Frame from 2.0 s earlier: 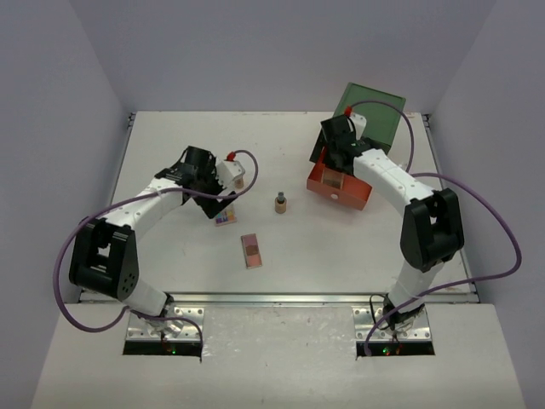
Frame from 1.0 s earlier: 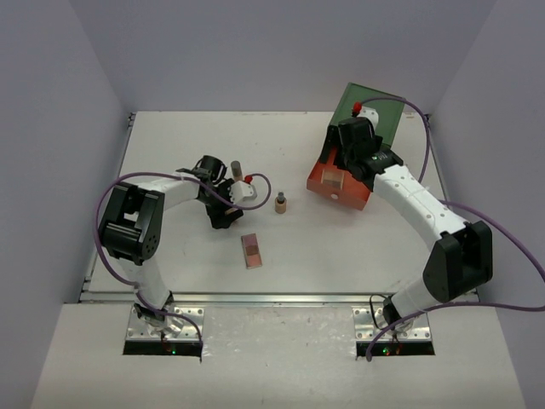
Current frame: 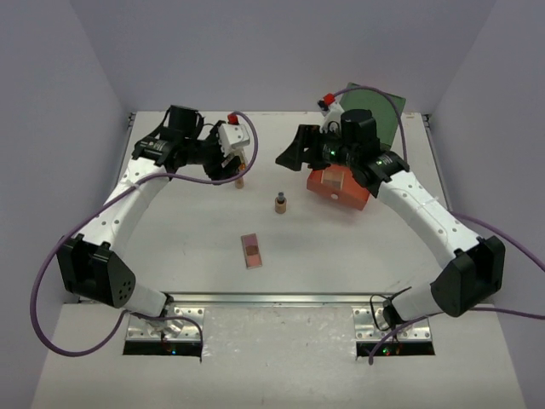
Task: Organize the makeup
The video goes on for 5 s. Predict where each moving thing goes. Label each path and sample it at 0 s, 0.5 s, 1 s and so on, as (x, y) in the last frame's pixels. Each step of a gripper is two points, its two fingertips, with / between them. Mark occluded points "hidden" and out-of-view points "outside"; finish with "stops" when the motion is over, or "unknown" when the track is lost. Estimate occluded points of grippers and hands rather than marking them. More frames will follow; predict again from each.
colorful eyeshadow palette: (241, 164) (245, 169) (250, 169) (317, 158) (349, 168) (348, 170) (346, 181) hidden (353, 189) stops
robot's left gripper: (234, 155)/(240, 175) (238, 158)/(244, 177) (237, 159)/(243, 178) (220, 148)/(239, 171) (212, 144)/(234, 166) (211, 146)/(233, 168) (211, 146)/(232, 168) (208, 144)/(231, 165) (175, 130)/(206, 141) (174, 138)/(204, 149) (173, 137)/(203, 149)
robot's right gripper: (277, 160)/(296, 158) (246, 168)/(260, 171) (243, 170)/(243, 170) (319, 163)/(319, 163) (351, 174)/(352, 175) (347, 171)/(348, 172) (354, 176)/(359, 180) (333, 154)/(356, 158) (240, 239)/(266, 224) (238, 263)/(262, 249) (252, 255)/(262, 250)

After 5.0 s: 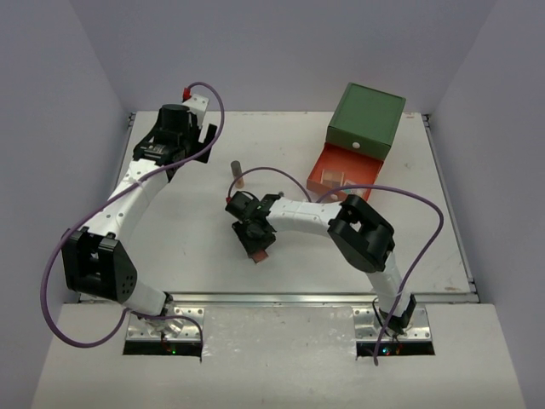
pink blush palette: (254, 248) (247, 232) hidden hidden hidden (342, 168) (341, 166) (341, 163) (342, 160) hidden hidden
orange drawer: (344, 176) (344, 176) (344, 176) (344, 176) (344, 176) (344, 176) (344, 176) (346, 172) (347, 167) (351, 159) (355, 151)
robot's right gripper: (252, 255)/(262, 250) (255, 244)/(262, 235) (306, 165)/(315, 155) (340, 167)/(347, 157) (339, 174)/(351, 156) (335, 152)/(354, 145) (322, 202)/(334, 206) (335, 202)/(342, 206) (344, 192)/(351, 196) (354, 167)/(360, 171) (358, 161)/(364, 166)

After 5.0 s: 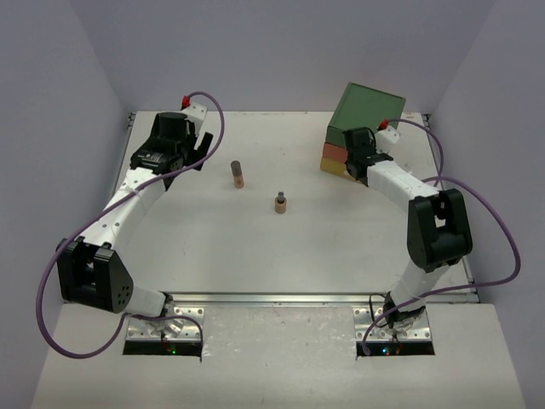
robot's right gripper: (358, 162)/(364, 166) (357, 161)/(366, 167) (337, 176)/(349, 181) (340, 170)/(350, 175) (346, 164)/(357, 170) (347, 164)/(354, 169) (350, 167)/(356, 173) (351, 168)/(353, 169) (351, 169)/(352, 170) (346, 190)/(349, 192) (348, 168)/(355, 172)

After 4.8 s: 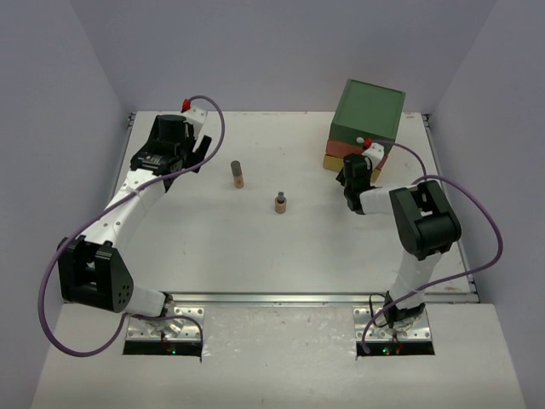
yellow drawer: (353, 163) (355, 160) (355, 160) (355, 162) (353, 167) (349, 176) stops
robot's right gripper: (346, 170)/(354, 174) (349, 166)/(356, 169) (352, 163)/(355, 165) (352, 165)/(355, 167) (350, 171)/(353, 173) (342, 191)/(345, 192) (332, 191)/(345, 194) (294, 213)/(308, 201) (263, 204)/(280, 186) (269, 209)/(286, 194) (272, 209)/(285, 198)

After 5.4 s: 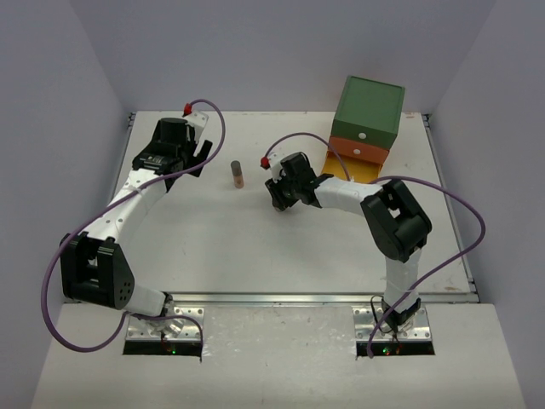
small foundation bottle with dark pump: (279, 203) (312, 171) (337, 172) (355, 187) (354, 190) hidden hidden hidden hidden hidden hidden
beige makeup tube with gray cap: (238, 175) (238, 175) (238, 175) (238, 175) (238, 175) (238, 175) (243, 172) (258, 156) (272, 148) (275, 152) hidden
robot's left gripper: (164, 149)/(193, 163) (164, 149)/(193, 163) (166, 148)/(194, 162) (167, 148)/(195, 162) (204, 149)/(228, 168) (237, 156)/(253, 173) (240, 174)/(245, 178) (258, 154)/(262, 157) (270, 141)/(273, 145) (272, 150)/(275, 154) (266, 141)/(277, 159)
robot's right gripper: (275, 203)/(281, 198) (305, 162)/(312, 160) (347, 178)/(355, 172) (355, 187)/(366, 171) (347, 173)/(362, 157) (341, 168)/(362, 153) (340, 175)/(360, 160) (310, 185)/(330, 161) (276, 179)/(290, 150) (267, 167)/(279, 143) (272, 163)/(276, 155)

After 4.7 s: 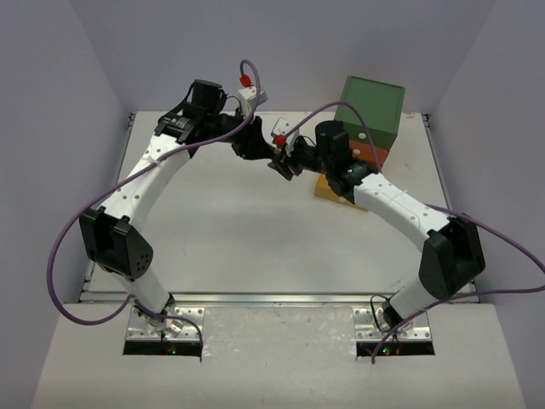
beige makeup tube with gray cap: (275, 153) hidden hidden hidden hidden hidden (342, 187) (342, 187) (344, 175) hidden hidden
yellow drawer: (347, 181) (347, 181) (347, 181) (347, 181) (347, 181) (347, 181) (347, 181) (348, 181) (350, 173) (354, 165) (355, 159)
robot's left gripper: (272, 151)/(275, 155) (262, 139)/(276, 157) (220, 142)/(245, 155) (207, 151)/(233, 165) (206, 150)/(232, 163) (205, 145)/(231, 160) (203, 148)/(229, 162) (200, 147)/(226, 161) (198, 146)/(224, 161) (195, 147)/(222, 161) (197, 150)/(222, 165)
robot's right gripper: (268, 164)/(276, 148) (283, 164)/(287, 156) (348, 177)/(352, 170) (353, 170)/(358, 159) (355, 169)/(363, 155) (337, 163)/(349, 159) (330, 199)/(339, 204) (339, 203)/(346, 208) (346, 186)/(351, 191) (349, 173)/(353, 178) (352, 163)/(354, 169)

